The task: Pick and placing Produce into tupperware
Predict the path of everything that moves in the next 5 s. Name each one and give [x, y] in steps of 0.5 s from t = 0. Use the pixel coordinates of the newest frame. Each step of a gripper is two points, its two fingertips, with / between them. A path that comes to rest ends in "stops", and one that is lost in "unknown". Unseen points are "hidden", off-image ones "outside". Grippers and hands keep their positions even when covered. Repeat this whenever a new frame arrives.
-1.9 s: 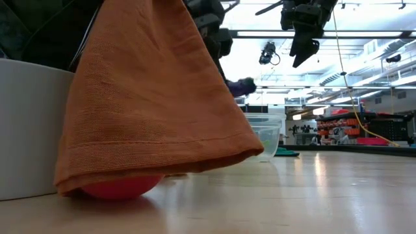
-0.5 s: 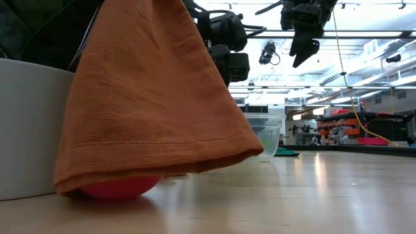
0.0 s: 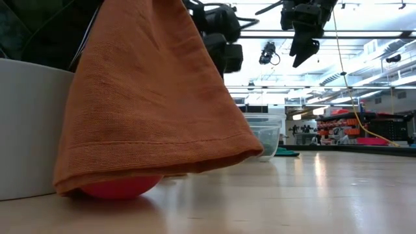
robot's left gripper: [224, 127]/[226, 118] [163, 115]/[176, 108] [134, 106]/[154, 99] [115, 101]/[135, 91] [117, 104]/[136, 96] [119, 105]/[137, 98] [124, 106]/[142, 99] [128, 107]/[147, 99] [128, 107]/[146, 99] [125, 105]/[143, 97] [127, 107]/[142, 97]
robot's right gripper: [291, 56]/[294, 66] [290, 56]/[292, 65] [285, 55]/[287, 64] [283, 54]/[285, 63] [283, 54]/[285, 63] [283, 54]/[286, 63] [283, 54]/[286, 63] [283, 54]/[286, 63] [290, 55]/[292, 65] [304, 74]/[303, 89] [318, 73]/[310, 91]

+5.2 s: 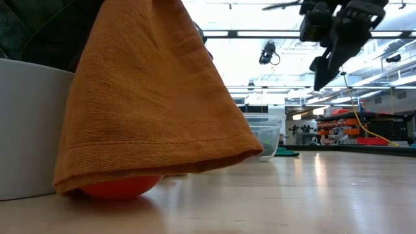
robot's left gripper: [128, 111]/[141, 102] [129, 116]/[137, 107] [129, 116]/[137, 108] [127, 115]/[134, 106] stops
robot's right gripper: [329, 71]/[316, 88] [354, 50]/[337, 72] [380, 56]/[354, 73] [363, 50]/[340, 63] [360, 73]/[339, 84] [360, 80]/[337, 89] [375, 90]/[335, 105] [317, 59]/[289, 82] [336, 111]/[295, 124] [334, 102]/[292, 117] [320, 109]/[280, 120]

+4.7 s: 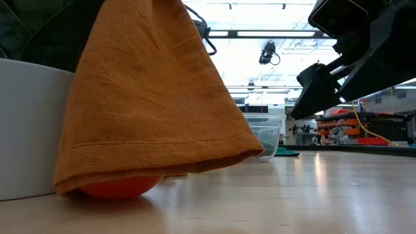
red toy tomato: [117, 158] [117, 158] [117, 158] [117, 158] [117, 158] [117, 158] [68, 156] [63, 157] [53, 158] [47, 159] [52, 159]
orange cloth: [150, 101] [150, 101] [150, 101] [141, 98] [131, 95] [120, 91] [100, 82] [96, 77] [95, 74] stops
robot's right gripper: [333, 102]/[292, 117] [301, 108]/[265, 117] [243, 158]/[218, 148] [199, 139]/[179, 128] [165, 61]/[151, 73] [167, 66]/[147, 79] [92, 175]/[100, 145] [88, 219]/[99, 182] [87, 208]/[96, 189] [128, 229]/[126, 206] [107, 232]/[118, 192]

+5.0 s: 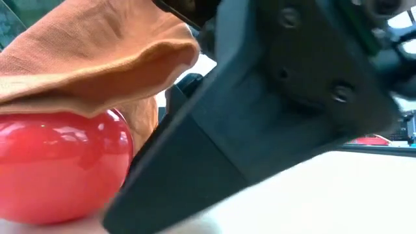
red toy tomato: [52, 159] [53, 158] [53, 158] [52, 158] [52, 158] [51, 158] [67, 157] [142, 157] [236, 155] [259, 153] [238, 154]
orange cloth: [96, 73] [88, 78] [86, 77] [86, 77] [87, 78] [89, 79] [94, 79] [122, 84] [147, 93] [147, 98] [143, 98]
robot's right gripper: [107, 232]/[118, 192] [12, 135]/[78, 144] outside/[69, 140] [6, 128]/[69, 139] [10, 134]/[65, 143] [23, 135]/[62, 142] [56, 165]/[75, 163] [156, 180]/[150, 174] [305, 202]/[274, 193] [325, 178]/[296, 172] [321, 159]/[285, 155]

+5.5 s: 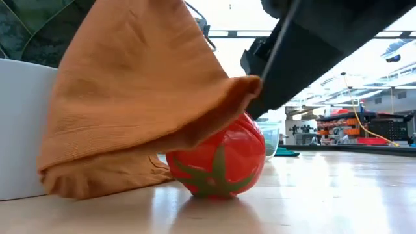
red toy tomato: [216, 154] [213, 162] [214, 161] [240, 148] [289, 87] [285, 50] [257, 67] [235, 70] hidden hidden hidden
orange cloth: [138, 99] [122, 101] [125, 101] [134, 101] [137, 104] stops
robot's left gripper: [119, 115]/[122, 108] [116, 114]/[118, 107] [115, 114]/[116, 107] [115, 114]/[116, 107] [117, 115]/[118, 109] [124, 117]/[125, 110] [135, 78]/[137, 71] [145, 19]/[146, 11] outside outside outside
robot's right gripper: [256, 112]/[232, 130] [212, 158]/[204, 163] [194, 192]/[196, 183] [228, 179]/[221, 173] [298, 98]/[278, 108] [281, 58]/[275, 66] [261, 76]/[257, 79] [220, 78]/[224, 83] [217, 112]/[222, 115] [217, 127]/[221, 129] [218, 127]/[223, 130]

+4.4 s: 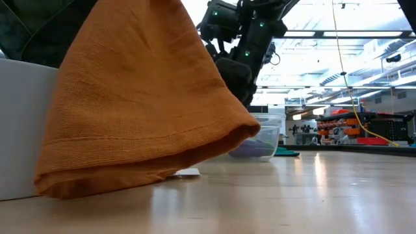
robot's left gripper: outside outside outside outside outside outside [103, 2]/[103, 2] [107, 19]/[107, 19] [107, 31]/[107, 30] [107, 38]/[107, 37] [107, 40]/[107, 39]
robot's right gripper: [217, 127]/[222, 128] [217, 127]/[221, 129] [225, 118]/[231, 121] [239, 83]/[245, 89] [245, 70]/[255, 77] [244, 72]/[256, 80] [242, 71]/[258, 81] [241, 70]/[259, 82] [241, 69]/[259, 81] [260, 64]/[263, 68] [289, 41]/[289, 41]

